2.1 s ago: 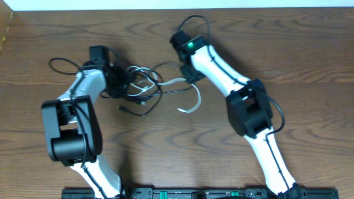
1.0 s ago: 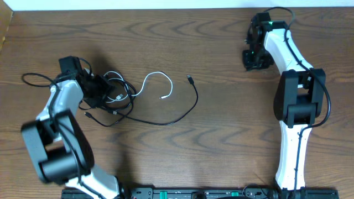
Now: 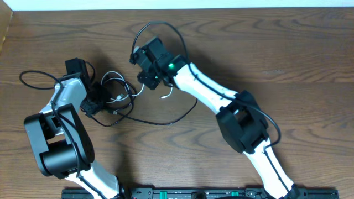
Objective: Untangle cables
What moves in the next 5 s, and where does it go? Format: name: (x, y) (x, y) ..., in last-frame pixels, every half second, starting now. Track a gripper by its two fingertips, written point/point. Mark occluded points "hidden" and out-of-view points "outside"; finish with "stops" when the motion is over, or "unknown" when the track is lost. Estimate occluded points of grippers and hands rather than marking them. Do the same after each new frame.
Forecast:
white cable: (134, 87) (145, 81) (146, 80) (147, 81) (148, 82) (156, 83) (164, 79) (160, 76) (157, 74) (160, 74) (161, 74)
thick black cable: (148, 107) (151, 105) (151, 105) (152, 105) (153, 104) (157, 103) (155, 105) (149, 108) (148, 109) (151, 110) (153, 111)
thin black cable: (113, 100) (126, 93) (127, 92) (130, 91) (136, 89) (150, 87) (164, 88) (171, 85) (173, 84) (175, 83) (176, 82)
robot's left gripper: (101, 107)/(109, 98) (117, 100)/(125, 93) (117, 100)/(126, 92) (106, 101)/(115, 94) (107, 99)/(115, 92) (106, 99)/(115, 91) (106, 98)/(115, 91) (100, 100)/(109, 91) (111, 90)/(120, 83) (126, 87)/(133, 81) (127, 86)/(134, 81)
robot's right gripper: (140, 80)/(147, 71) (143, 83)/(149, 75) (148, 83)/(154, 76) (155, 80)/(162, 72) (167, 79)/(176, 70) (189, 79)/(199, 69) (222, 75)/(235, 68) (245, 75)/(260, 71) (242, 78)/(257, 74) (188, 76)/(199, 67) (160, 69)/(169, 58)

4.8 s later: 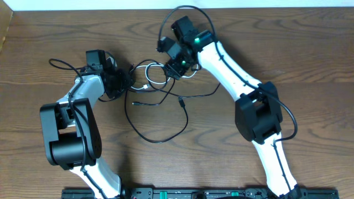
robot's left gripper: (127, 86)/(134, 81) (127, 86)/(134, 81) (122, 88)/(129, 82) (110, 91)/(118, 83) (120, 88)/(128, 82) stops
robot's right gripper: (166, 73)/(174, 63) (159, 71)/(167, 61) (166, 74)/(175, 63) (171, 72)/(182, 61) (170, 67)/(174, 63) (161, 56)/(169, 48) (160, 59)/(171, 49) (159, 29)/(170, 20) (158, 68)/(162, 62) (163, 66)/(165, 63) (165, 66)/(165, 65)

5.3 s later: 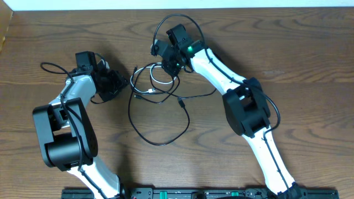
white cable: (159, 75) (159, 75) (159, 75) (157, 76) (154, 78) (154, 74) (153, 66) (156, 47) (155, 52) (153, 58) (147, 67)
thick black cable: (156, 112) (156, 112) (156, 112) (155, 114) (153, 118) (155, 115) (157, 105) (163, 94) (163, 94) (163, 96) (163, 102)
thin black cable: (177, 81) (177, 81) (177, 81) (176, 83) (172, 85) (171, 83) (175, 73) (173, 68) (173, 70) (173, 72) (173, 77)
robot's left gripper: (121, 89)/(129, 82) (121, 90)/(129, 83) (115, 94)/(125, 85) (114, 94)/(125, 85) (114, 94)/(124, 85) (114, 94)/(125, 84) (118, 91)/(130, 81) (121, 90)/(133, 80) (131, 74)/(136, 72) (136, 65)/(143, 66) (130, 60)/(140, 56)
robot's right gripper: (163, 66)/(163, 66) (155, 59)/(161, 48) (150, 81)/(155, 74) (150, 85)/(155, 80) (148, 92)/(148, 91) (155, 79)/(155, 79) (144, 41)/(144, 41) (143, 28)/(143, 28) (143, 31)/(143, 31) (139, 33)/(139, 33) (139, 39)/(139, 39)

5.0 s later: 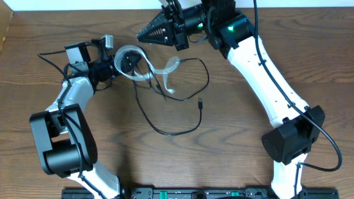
white cable: (147, 67) (153, 73) (158, 78) (158, 78) (158, 78) (163, 79) (166, 77) (169, 73) (173, 70) (162, 76) (152, 82)
thick black cable: (163, 102) (161, 105) (160, 107) (160, 107) (160, 107) (164, 109) (169, 113) (173, 116) (177, 120) (172, 121) (167, 121)
thin black cable: (173, 77) (171, 79) (170, 81) (170, 81) (170, 81) (175, 82) (178, 81) (181, 79) (183, 77) (175, 83) (166, 90)
robot's left gripper: (130, 60)/(140, 56) (110, 87)/(125, 73) (110, 87)/(126, 74) (110, 88)/(126, 74) (110, 88)/(126, 74) (110, 88)/(126, 74) (112, 85)/(127, 72) (129, 74)/(142, 67) (132, 73)/(143, 67) (131, 73)/(143, 67) (124, 76)/(137, 67)
robot's right gripper: (139, 39)/(139, 39) (146, 41)/(145, 39) (156, 50)/(166, 47) (163, 67)/(170, 67) (170, 73)/(176, 72) (180, 76)/(181, 76) (184, 74)/(184, 74) (169, 56)/(169, 56) (163, 66)/(163, 66) (156, 83)/(156, 83) (149, 86)/(149, 86)

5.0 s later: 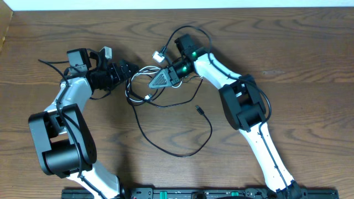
white cable: (152, 82) (153, 82) (156, 60) (139, 49) (144, 52) (142, 55) (144, 61) (152, 69) (156, 74) (157, 75) (163, 76)
thick black cable: (167, 121) (168, 121) (168, 105) (163, 96) (165, 96) (164, 99) (164, 99) (162, 72) (162, 49) (159, 34) (177, 21)
thin black cable: (166, 90) (166, 90) (173, 77) (163, 75) (163, 77) (164, 78) (163, 77) (164, 76) stops
robot's left gripper: (124, 76)/(137, 67) (124, 75)/(136, 67) (120, 72)/(130, 64) (127, 66)/(133, 63) (123, 65)/(127, 64) (132, 66)/(138, 65) (130, 75)/(142, 67) (110, 86)/(126, 73) stops
robot's right gripper: (149, 86)/(149, 86) (150, 85)/(150, 85) (141, 61)/(141, 61) (134, 52)/(134, 52) (140, 50)/(140, 50) (137, 56)/(137, 56) (133, 60)/(133, 60) (148, 39)/(148, 39) outside outside outside

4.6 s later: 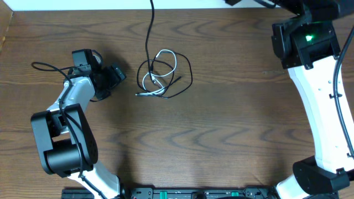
white cable: (158, 75) (164, 76) stops
thick black cable: (157, 30) (182, 19) hidden (332, 44) (319, 41) (290, 36) (273, 40) (297, 51) (287, 69) (283, 73) (281, 74)
robot's right gripper: outside outside outside outside outside outside (260, 15)/(260, 15) (321, 39)/(321, 39) (317, 46)/(345, 57) (278, 43)/(298, 49) (233, 52)/(233, 52)

